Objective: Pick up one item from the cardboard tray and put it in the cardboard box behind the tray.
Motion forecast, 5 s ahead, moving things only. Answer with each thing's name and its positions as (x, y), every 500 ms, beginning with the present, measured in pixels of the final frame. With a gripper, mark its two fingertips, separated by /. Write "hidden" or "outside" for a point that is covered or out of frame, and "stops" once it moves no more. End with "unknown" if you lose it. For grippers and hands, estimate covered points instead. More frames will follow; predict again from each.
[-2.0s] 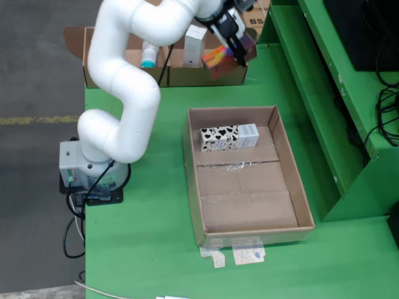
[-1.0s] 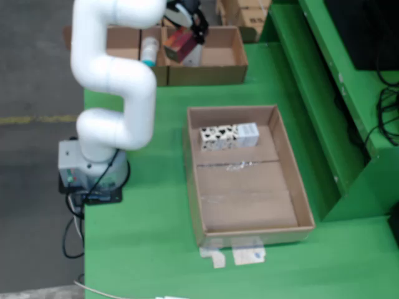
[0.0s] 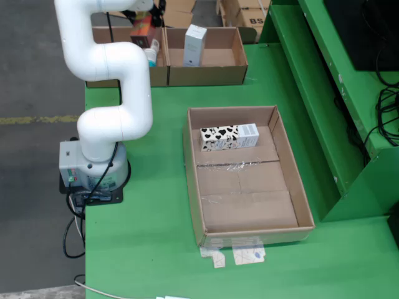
purple and orange carton: (144, 30) (128, 17) (120, 25) (119, 34) (123, 31) (128, 2) hidden hidden hidden hidden hidden
black two-finger gripper: (156, 26)/(135, 22) (140, 7)/(119, 6) (132, 16)/(111, 16) (131, 32)/(109, 32) (134, 38)/(112, 40) outside outside outside outside outside outside

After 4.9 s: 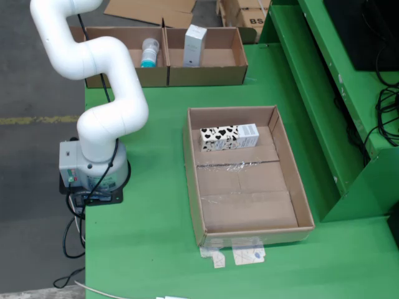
black two-finger gripper: outside outside outside outside outside (137, 14)/(114, 14) (138, 38)/(116, 38) (139, 55)/(118, 55) (139, 59)/(118, 59) stops

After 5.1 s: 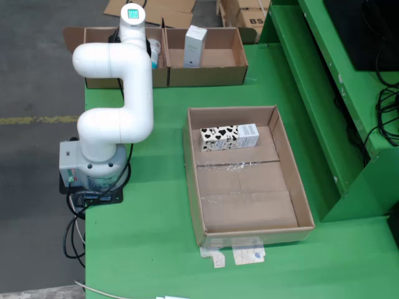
black two-finger gripper: (140, 61)/(118, 61) (152, 65)/(112, 64) (161, 65)/(104, 64) (161, 65)/(104, 64) (161, 65)/(104, 64) (161, 65)/(104, 64) (161, 65)/(104, 64) (162, 59)/(103, 56) (165, 46)/(106, 40) (172, 39)/(116, 28) (181, 40)/(127, 27)

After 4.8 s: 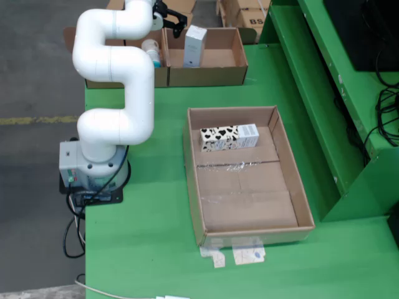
black two-finger gripper: (176, 35)/(122, 21) (187, 48)/(135, 36) (196, 58)/(147, 48) (207, 58)/(159, 44) (215, 63)/(171, 47) (218, 80)/(178, 61) (217, 101)/(181, 76) (215, 115)/(184, 88) (215, 119)/(191, 95) (218, 126)/(206, 115) (232, 125)/(219, 118)

